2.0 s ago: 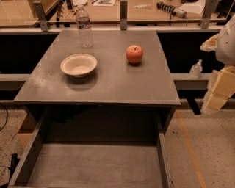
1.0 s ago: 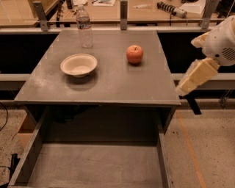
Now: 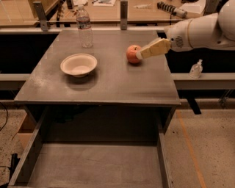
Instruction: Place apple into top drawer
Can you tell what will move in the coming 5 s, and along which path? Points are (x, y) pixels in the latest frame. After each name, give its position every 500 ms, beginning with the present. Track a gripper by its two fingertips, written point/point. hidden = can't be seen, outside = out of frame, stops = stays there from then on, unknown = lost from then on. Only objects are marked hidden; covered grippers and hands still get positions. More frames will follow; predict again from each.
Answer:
red apple: (134, 54) (134, 54) (134, 54) (134, 54) (134, 54) (135, 54) (138, 51) (138, 59) (136, 66) (133, 72) (127, 86)
robot gripper with yellow fingers: (138, 56)/(165, 29) (131, 53)/(157, 29) (126, 55)/(152, 32) (123, 58)/(146, 36) (122, 61)/(143, 43) (126, 61)/(136, 48) (130, 59)/(137, 45) (130, 70)/(136, 51) (128, 77)/(133, 57) (125, 84)/(130, 63) (118, 99)/(125, 76)

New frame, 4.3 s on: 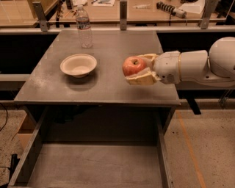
red apple: (134, 68) (129, 81) (123, 95) (117, 108) (111, 119) (107, 129) (108, 141) (108, 148) (109, 153) (111, 154) (116, 155)
robot gripper with yellow fingers: (127, 79)/(132, 58) (120, 94)/(127, 72) (114, 108)/(121, 85) (108, 122)/(115, 98) (102, 133)/(111, 108) (99, 143)/(108, 119) (101, 155)/(108, 130) (101, 162)/(108, 138) (102, 166)/(109, 142) (102, 169)/(113, 140) (105, 171)/(123, 126)

